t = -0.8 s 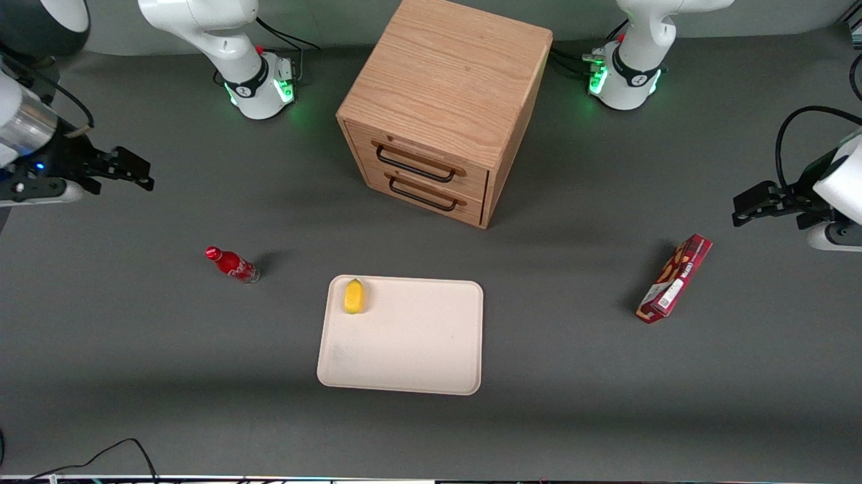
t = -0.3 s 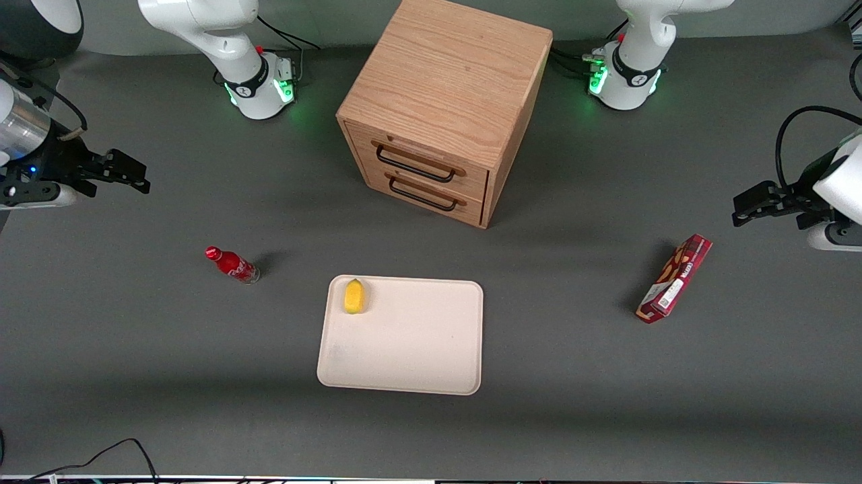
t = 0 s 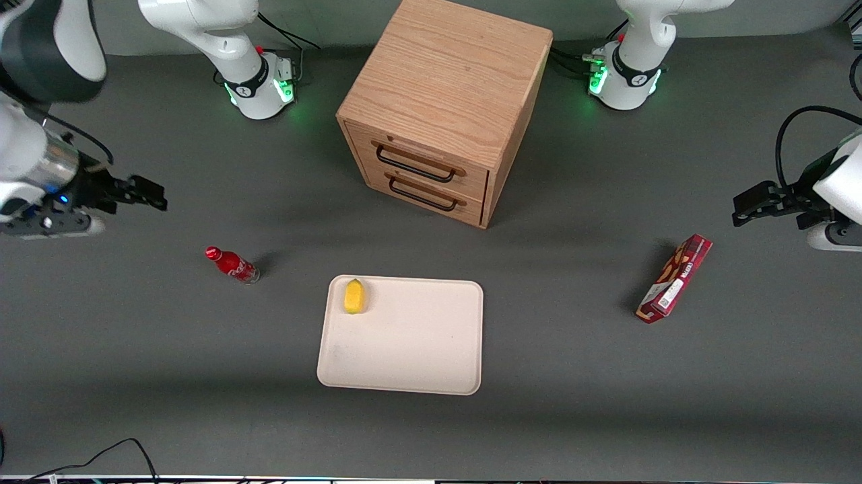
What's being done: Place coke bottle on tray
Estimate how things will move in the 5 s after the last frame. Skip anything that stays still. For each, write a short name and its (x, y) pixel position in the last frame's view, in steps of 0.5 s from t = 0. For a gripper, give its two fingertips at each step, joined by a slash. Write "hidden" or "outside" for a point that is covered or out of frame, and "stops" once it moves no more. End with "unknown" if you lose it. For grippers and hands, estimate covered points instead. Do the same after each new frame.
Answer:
red coke bottle: (234, 265) (234, 265) (234, 265) (230, 262) (192, 239) (187, 249) (275, 308) (328, 343) (333, 350) stops
gripper: (119, 210)/(165, 207) (182, 254)/(220, 252) (198, 254)/(231, 251) (212, 254)/(224, 253) (162, 224)/(177, 223) (137, 229)/(154, 229) (270, 305)/(285, 306) (315, 334)/(328, 336) (314, 341)/(332, 344) (282, 320)/(324, 326) (149, 213)/(196, 215)

